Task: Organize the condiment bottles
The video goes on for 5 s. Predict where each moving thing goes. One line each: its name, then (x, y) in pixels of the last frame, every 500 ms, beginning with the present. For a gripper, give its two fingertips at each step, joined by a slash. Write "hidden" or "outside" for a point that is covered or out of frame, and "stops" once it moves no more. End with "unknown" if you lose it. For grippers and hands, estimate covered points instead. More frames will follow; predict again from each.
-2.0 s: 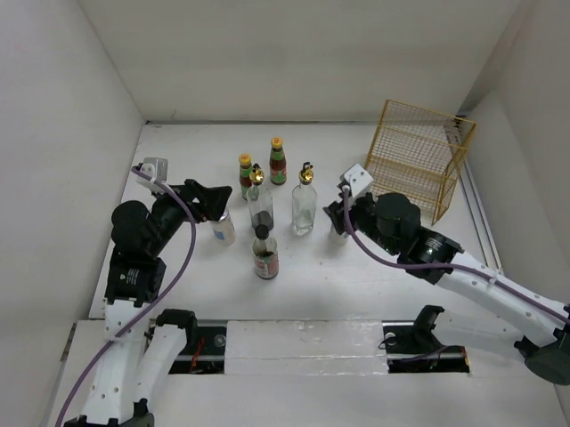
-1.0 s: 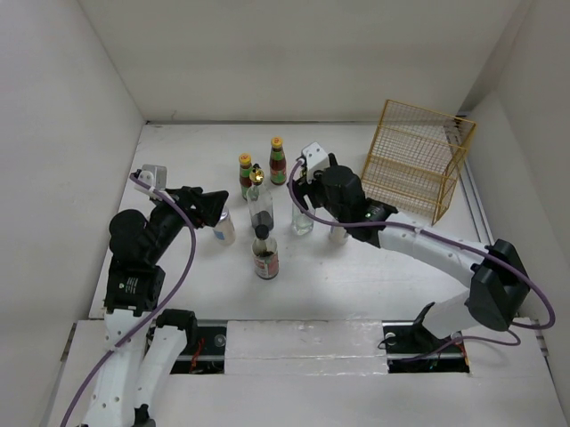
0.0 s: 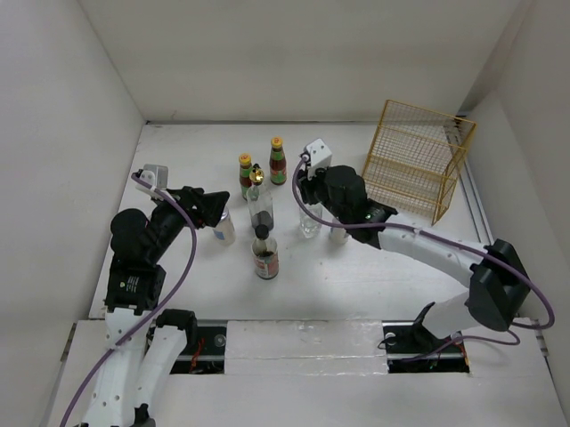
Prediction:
empty glass bottle with gold pourer: (310, 205) (364, 121) (409, 95) (410, 94) (412, 96) (412, 93) (406, 105) (401, 119) (398, 125) stops
robot's left gripper: (203, 188)/(227, 191) (203, 188)/(226, 191) (203, 188)/(227, 192) (205, 188)/(229, 192) (205, 187)/(228, 190) (204, 187)/(228, 189) (204, 187)/(228, 189) (201, 186)/(229, 188) (196, 186)/(215, 186) (188, 189)/(216, 188) (190, 189)/(218, 188)
robot's right gripper: (296, 178)/(306, 171) (360, 75)/(374, 71) (408, 36)/(422, 34) (411, 36)/(425, 36) (419, 40)/(432, 40) (422, 36)/(435, 37) (407, 65)/(419, 66) (398, 94)/(410, 95) (405, 71)/(433, 72) (299, 197)/(317, 170) (260, 260)/(266, 223)

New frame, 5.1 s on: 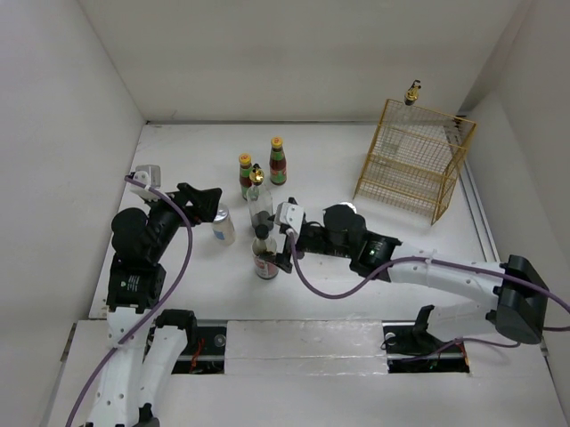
black-capped bottle with red label: (265, 254) (265, 254) (270, 249) (314, 212) (421, 136) (448, 106) (432, 114) (417, 135) stops
robot's left gripper: (191, 189)/(219, 188) (192, 190)/(220, 189) (193, 190)/(220, 189) (192, 190)/(220, 189) (192, 190)/(220, 190) (192, 190)/(220, 190) (193, 190)/(221, 189) (193, 190)/(221, 189) (193, 190)/(221, 189) (205, 190)/(207, 190) (199, 190)/(215, 189)
robot's right gripper: (258, 256)/(266, 220) (244, 245)/(253, 218) (248, 238)/(253, 226) (295, 174)/(304, 163) (425, 84)/(440, 82) (457, 52)/(471, 52) (439, 67)/(452, 67) (425, 104)/(436, 104) (425, 94)/(448, 96) (361, 113)/(364, 111) (264, 198)/(278, 169)

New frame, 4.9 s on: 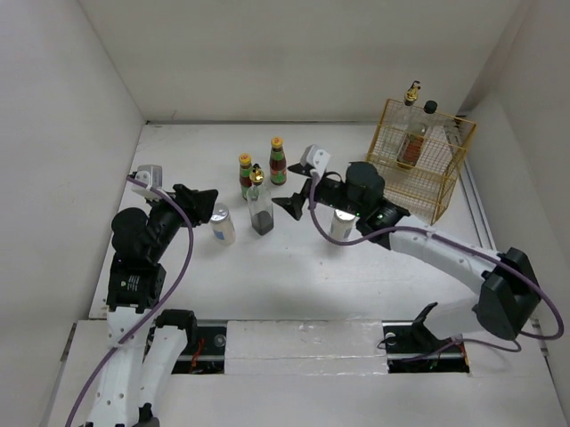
gold-pourer bottle with dark liquid: (260, 203) (262, 201) (269, 192) (326, 166) (429, 133) (459, 109) (474, 105) (465, 109) (455, 131) (447, 140) (445, 141)
robot's right gripper: (272, 198)/(286, 169) (246, 185)/(260, 159) (245, 182)/(252, 171) (313, 118)/(324, 108) (434, 94)/(451, 92) (475, 66)/(491, 67) (490, 49)/(506, 50) (482, 53)/(497, 53) (469, 81)/(482, 82) (457, 102)/(469, 103) (451, 102)/(472, 104)

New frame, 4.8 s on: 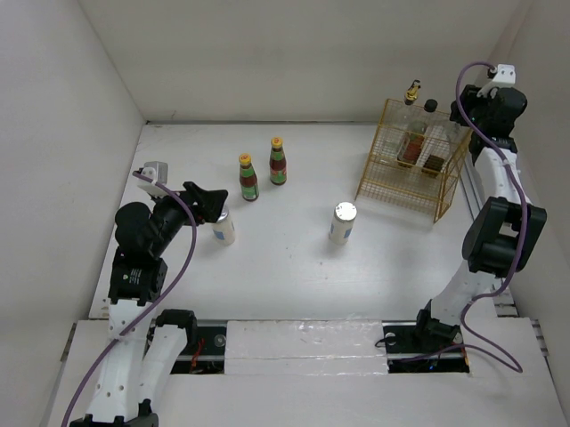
white shaker with silver lid: (342, 222) (342, 222) (342, 222) (342, 222) (342, 222) (350, 205) (364, 175) (381, 146) (393, 145) (390, 158) (390, 159)
robot's right gripper: (453, 103)/(468, 105) (463, 76)/(496, 78) (374, 101)/(381, 98) (324, 184)/(351, 166) (333, 217)/(360, 200) (330, 223)/(352, 209) (335, 211)/(353, 201) (382, 128)/(405, 124) (393, 125)/(415, 123) (378, 145)/(397, 142) (371, 129)/(402, 124)

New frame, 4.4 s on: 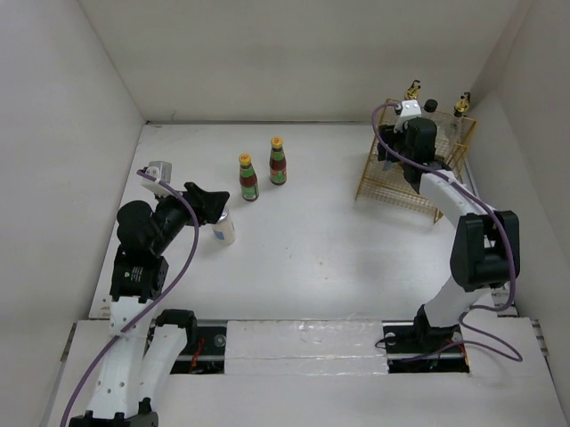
white shaker with silver lid: (223, 225) (223, 225) (223, 225) (223, 225) (223, 225) (223, 225) (293, 198) (377, 165) (427, 146) (420, 152) (412, 163)
robot's left gripper: (205, 191)/(226, 192) (201, 190)/(230, 191) (194, 188)/(224, 188) (202, 187)/(211, 187) (188, 189)/(215, 186) (178, 193)/(207, 185) (184, 192)/(213, 186) (187, 192)/(215, 186) stops
robot's right gripper: (378, 145)/(398, 142) (371, 135)/(402, 131) (313, 141)/(343, 125) (240, 232)/(247, 218) (210, 233)/(226, 206) (205, 227)/(216, 210) (294, 170)/(314, 155) (419, 134)/(444, 133) (424, 124)/(448, 124) (420, 130)/(442, 132) (409, 148)/(428, 150)

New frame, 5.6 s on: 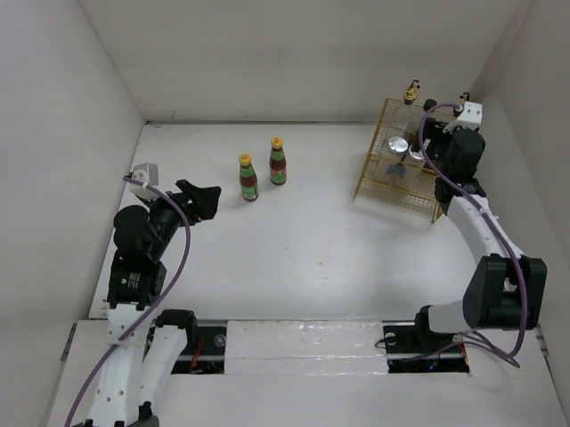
red sauce bottle with yellow cap: (278, 162) (278, 162) (278, 162) (280, 164) (286, 172) (412, 139) (442, 151) (439, 157) (434, 164) (431, 169) (431, 169)
robot's left gripper: (189, 191)/(218, 186) (203, 189)/(204, 189) (197, 190)/(212, 188) (195, 191)/(217, 188) (194, 191)/(218, 187) (192, 190)/(221, 187) (196, 190)/(225, 188) (198, 190)/(227, 189) (200, 190)/(228, 189) (200, 191)/(229, 189) (207, 190)/(220, 190)
robot's right gripper: (418, 131)/(445, 135) (322, 137)/(341, 127) (277, 153)/(294, 135) (265, 157)/(274, 145) (276, 160)/(284, 152) (407, 117)/(424, 112) (443, 132)/(459, 133) (456, 113)/(472, 115) (441, 140)/(455, 143) (440, 129)/(467, 135) (318, 138)/(331, 131)

